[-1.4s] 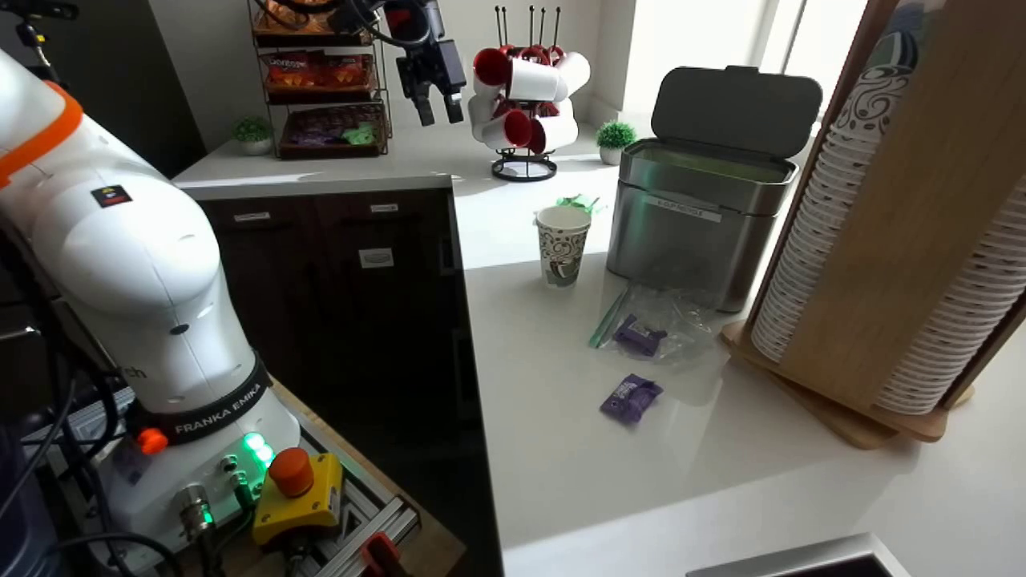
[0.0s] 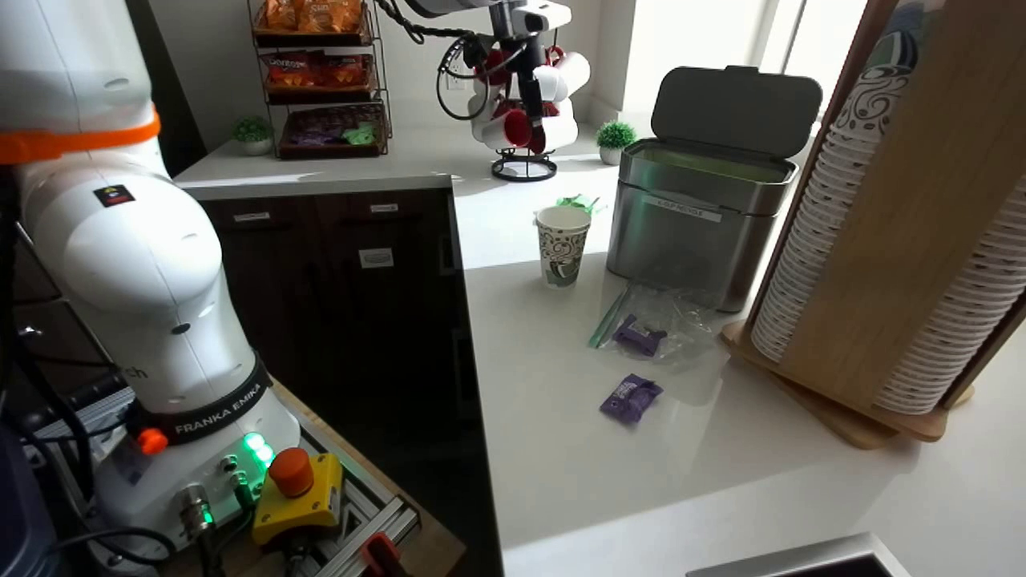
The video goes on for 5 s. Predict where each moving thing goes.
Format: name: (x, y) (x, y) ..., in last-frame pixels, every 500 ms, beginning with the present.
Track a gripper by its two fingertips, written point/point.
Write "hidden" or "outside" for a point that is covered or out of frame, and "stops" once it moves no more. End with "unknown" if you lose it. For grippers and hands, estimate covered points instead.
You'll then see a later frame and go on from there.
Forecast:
green snack packet: (572, 208) (572, 208) (572, 208) (572, 208) (572, 209) (572, 210) (572, 204) (571, 197) (572, 188) (573, 179) (574, 170)
gripper: (540, 138)/(534, 124) (554, 168)/(551, 151) (560, 170)/(558, 152) (568, 186)/(567, 170) (574, 198)/(572, 183) (578, 214)/(576, 199) (583, 215)/(580, 203) (581, 210)/(579, 206) (581, 213)/(581, 213) (586, 201)/(586, 201) (586, 189)/(586, 189)

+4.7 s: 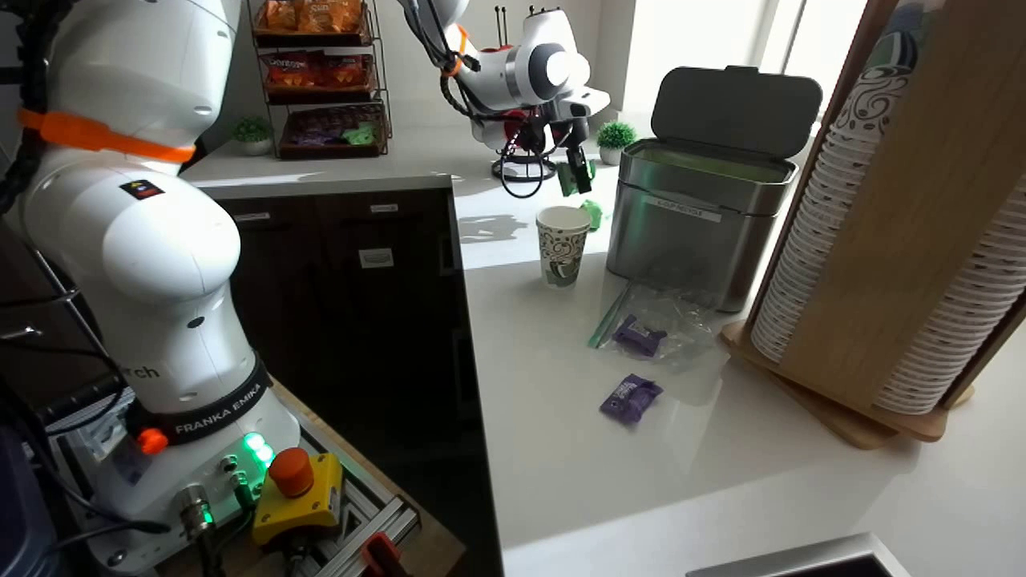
green snack packet: (574, 176) (575, 167) (573, 166) (568, 171) (562, 179) (557, 186) (562, 211) stops
gripper: (585, 195)/(585, 195) (588, 187)/(588, 187) (586, 185)/(586, 185) (575, 193)/(575, 193) (564, 202)/(564, 202) (567, 208)/(566, 208) (574, 212)/(559, 205) (576, 206)/(553, 196) (574, 196)/(553, 183) (575, 180)/(557, 165) (588, 183)/(579, 166)

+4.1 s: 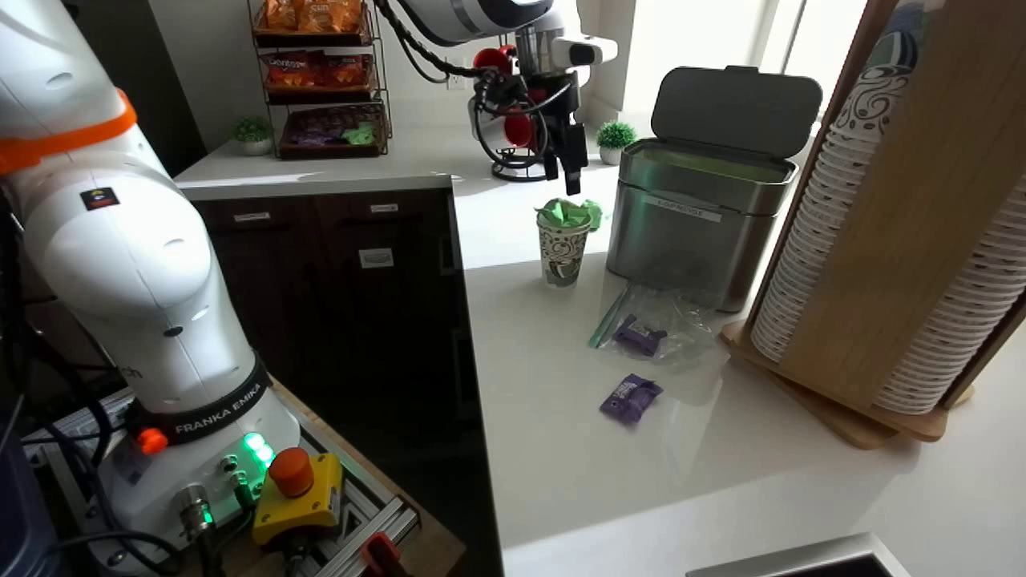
green snack packet: (585, 216) (585, 216) (585, 216) (586, 216) (588, 215) (590, 215) (589, 201) (584, 181) (576, 171) (569, 170) (562, 176)
gripper: (574, 194)/(553, 181) (576, 177)/(560, 162) (589, 186)/(580, 169) (596, 203)/(588, 185) (597, 211)/(590, 193) (597, 211)/(594, 201) (596, 201)/(594, 196) (590, 181)/(588, 176) (585, 159)/(582, 155) (575, 161)/(570, 158) (569, 180)/(563, 178)

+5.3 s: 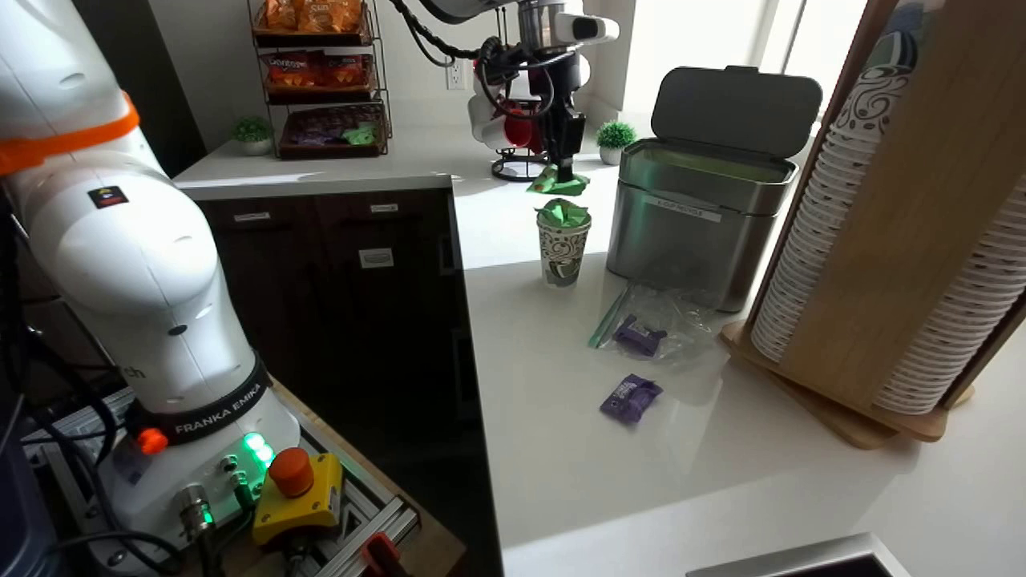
patterned paper cup: (561, 245) (560, 247) (559, 248) (558, 250) (557, 248) (556, 247) (554, 279) (553, 298) (553, 298) (561, 299) (563, 298)
green snack packet: (563, 213) (561, 220) (559, 227) (558, 234) (557, 228) (554, 232) (549, 304) (547, 345) stops
green snack packet: (558, 183) (556, 191) (553, 199) (552, 206) (554, 199) (561, 187) (574, 169) (572, 179) (561, 209) (547, 245) (517, 290)
gripper: (567, 182)/(561, 180) (561, 191)/(556, 189) (557, 202)/(552, 200) (560, 209)/(556, 206) (562, 203)/(559, 200) (567, 191)/(564, 188) (586, 165)/(583, 160) (587, 168)/(584, 164) (572, 207)/(570, 203) (555, 245)/(557, 239) (525, 290)/(532, 284)

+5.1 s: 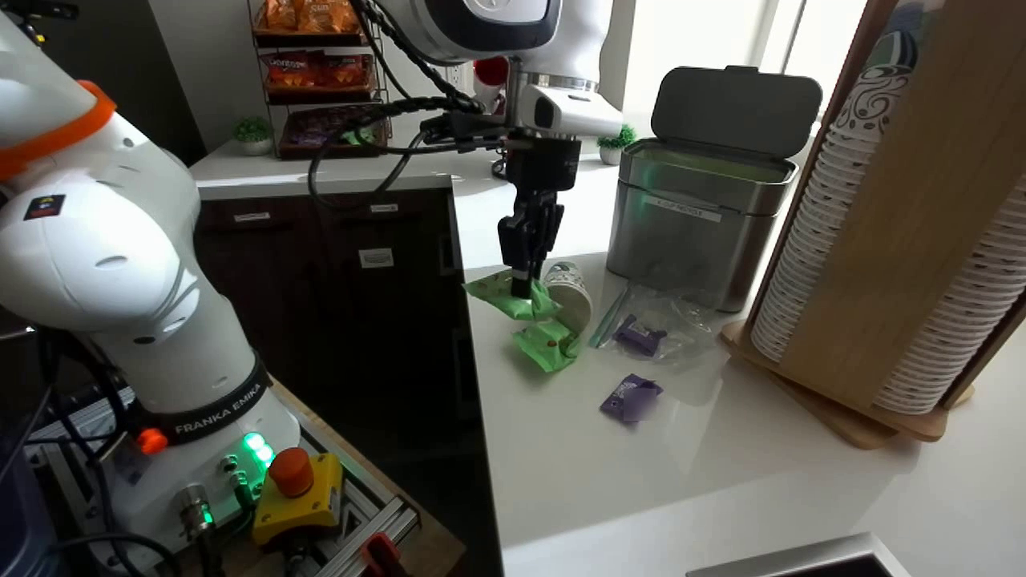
patterned paper cup: (563, 298) (563, 298) (562, 298) (561, 298) (565, 295) (568, 291) (569, 278) (569, 259) (559, 240) (545, 226) (537, 227)
green snack packet: (513, 297) (508, 327) (527, 329) (548, 328) (569, 322) (589, 316) (595, 294) (593, 263) (584, 228) (575, 195) (578, 171)
gripper: (522, 297)/(529, 290) (515, 328)/(525, 323) (540, 326)/(551, 323) (556, 328)/(567, 326) (572, 314)/(583, 311) (588, 306)/(599, 302) (592, 296)/(603, 290) (593, 261)/(603, 254) (584, 225)/(593, 217) (577, 196)/(584, 188) (585, 168)/(591, 161)

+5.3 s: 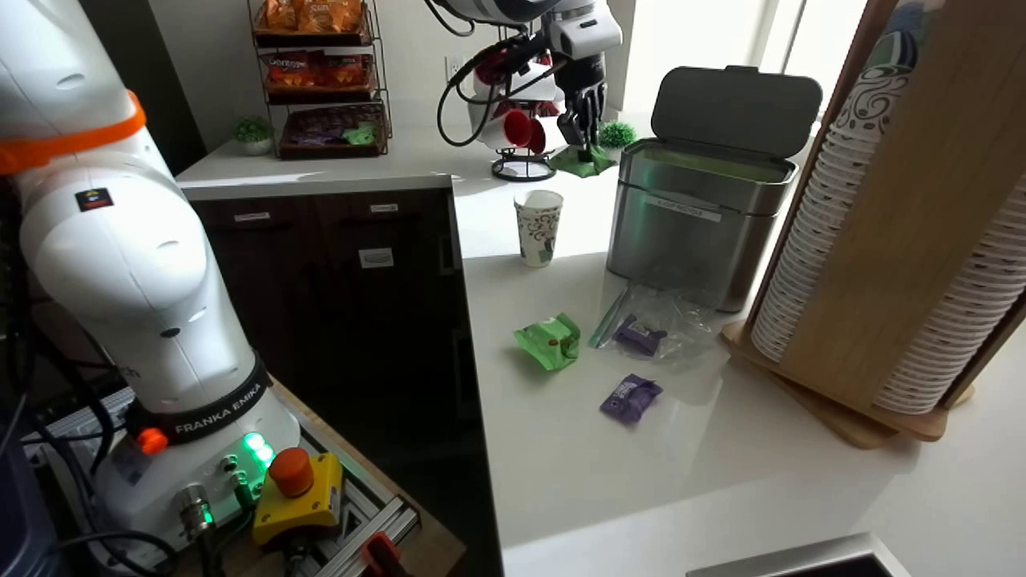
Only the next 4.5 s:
green snack packet: (582, 160) (561, 165) (549, 173) (548, 182) (549, 184) (550, 176) (546, 176) (539, 186) stops
gripper: (586, 161)/(591, 154) (566, 166)/(570, 160) (553, 171)/(556, 165) (553, 185)/(555, 180) (556, 183)/(557, 178) (559, 176)/(560, 171) (550, 173)/(551, 169) (545, 186)/(546, 182) stops

